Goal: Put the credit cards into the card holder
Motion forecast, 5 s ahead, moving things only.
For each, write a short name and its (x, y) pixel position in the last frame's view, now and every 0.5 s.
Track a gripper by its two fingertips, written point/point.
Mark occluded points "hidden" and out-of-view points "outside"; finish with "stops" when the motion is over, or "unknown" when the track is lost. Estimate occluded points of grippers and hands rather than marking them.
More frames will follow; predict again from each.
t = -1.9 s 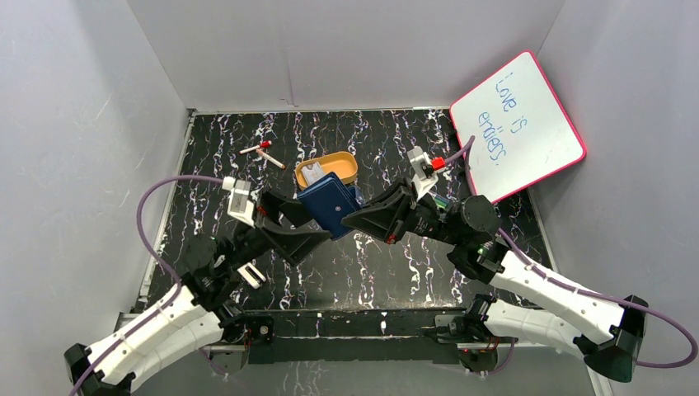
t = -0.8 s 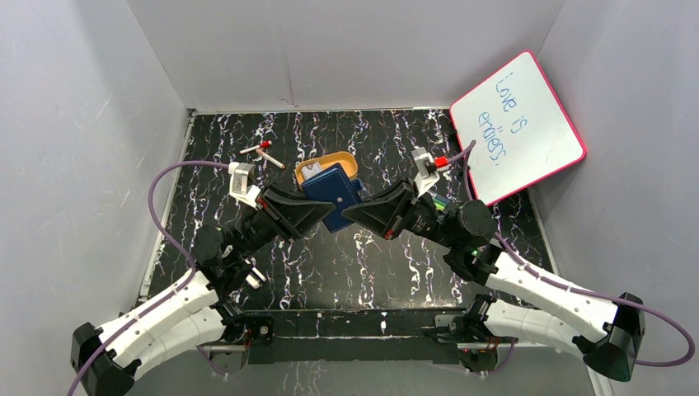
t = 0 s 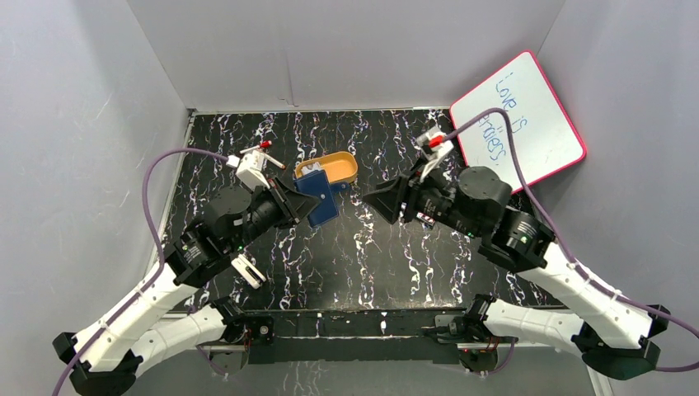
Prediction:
navy blue card holder: (317, 198) (317, 215) (316, 218) (316, 219) (316, 220) (316, 220) (316, 220) (316, 220) (315, 219) (320, 212) (324, 207)
robot's left gripper: (316, 199)/(318, 198) (316, 215)/(318, 215) (315, 218)/(317, 219) (315, 219)/(317, 220) (314, 219)/(317, 220) (314, 219)/(317, 220) (314, 219)/(316, 220) (314, 219)/(316, 220) (314, 219)/(316, 220) (320, 209)/(322, 210) (323, 207)/(326, 208)
robot's right gripper: (363, 195)/(375, 186) (355, 210)/(364, 203) (349, 210)/(355, 204) (348, 206)/(352, 203) (346, 209)/(349, 206) (348, 206)/(351, 204) (347, 208)/(350, 206) (347, 209)/(348, 208) (347, 209)/(347, 209) (343, 209)/(343, 209) (339, 208)/(339, 208)

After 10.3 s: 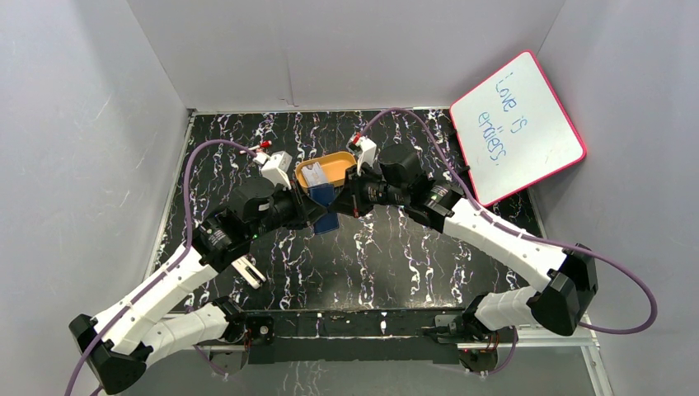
navy blue card holder: (323, 208) (321, 209) (321, 209) (321, 210) (320, 211) (324, 223) (343, 235) (345, 240) (341, 243) (337, 246) (340, 235)
robot's left gripper: (326, 210)/(328, 210) (323, 211)/(326, 211) (323, 211)/(326, 211) (321, 211)/(324, 211) (320, 212)/(323, 213) (321, 222)/(323, 224) (348, 240)/(348, 243) (345, 236)/(345, 239) (340, 241)/(340, 244) (336, 248)/(336, 252) (340, 234)/(340, 238)
robot's right gripper: (328, 208)/(328, 208) (326, 209)/(326, 209) (326, 210)/(326, 210) (322, 211)/(323, 211) (314, 222)/(323, 213) (372, 244)/(374, 221) (364, 253)/(367, 226) (353, 242)/(358, 215) (349, 238)/(354, 211) (345, 248)/(345, 222) (340, 236)/(340, 222)

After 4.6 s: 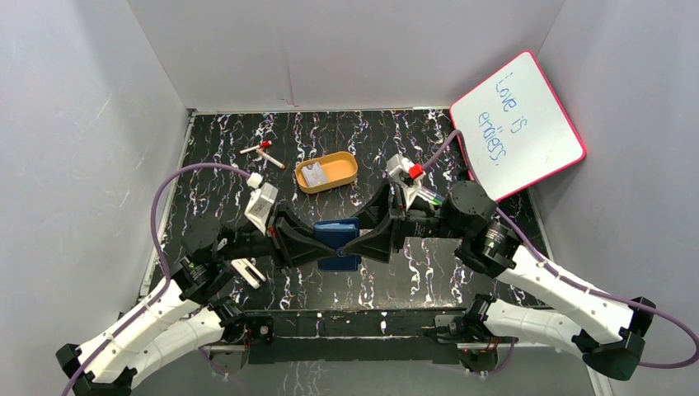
navy blue card holder: (337, 245) (340, 234) (340, 230) (341, 233) (339, 233) (339, 225) (333, 222) (329, 224) (330, 226) (327, 214) (336, 237)
robot's left gripper: (338, 245)/(337, 249) (339, 232)/(339, 235) (337, 220)/(340, 230) (330, 233)/(332, 258) (339, 239)/(335, 258) (338, 237)/(338, 240) (330, 237)/(330, 240) (329, 241)/(329, 244) (330, 242)/(330, 245) (326, 233)/(328, 234) (333, 250)/(336, 249)
robot's right gripper: (341, 246)/(342, 225) (338, 232)/(338, 221) (336, 222)/(337, 218) (340, 225)/(340, 221) (337, 225)/(336, 221) (337, 230)/(335, 213) (342, 234)/(345, 217) (340, 227)/(341, 213) (339, 221)/(339, 212) (380, 211)/(405, 203) (396, 222)/(426, 221)

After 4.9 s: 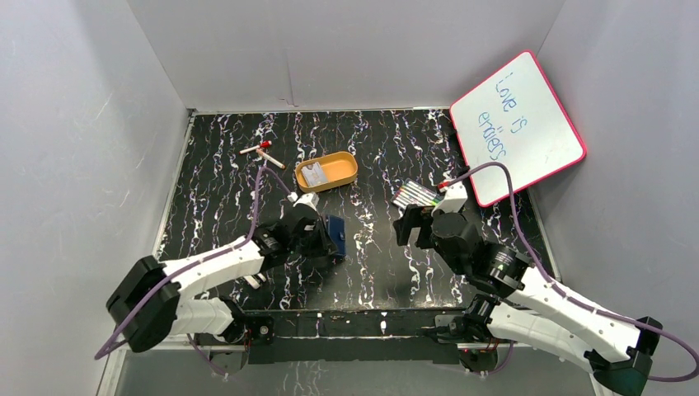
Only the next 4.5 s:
robot's left gripper: (333, 248)/(336, 248) (342, 246)/(345, 245) (336, 249)/(345, 246) (323, 248)/(342, 242) (323, 248)/(341, 242) (303, 225)/(332, 221) (268, 198)/(301, 183) (245, 150)/(285, 141) (233, 155)/(275, 152) (230, 165)/(271, 158)
robot's right gripper: (395, 222)/(426, 220) (395, 229)/(424, 228) (391, 235)/(420, 231) (390, 232)/(419, 226) (391, 232)/(420, 225) (392, 228)/(421, 220) (384, 164)/(420, 163) (416, 87)/(462, 84) (401, 149)/(440, 137) (411, 138)/(451, 130)

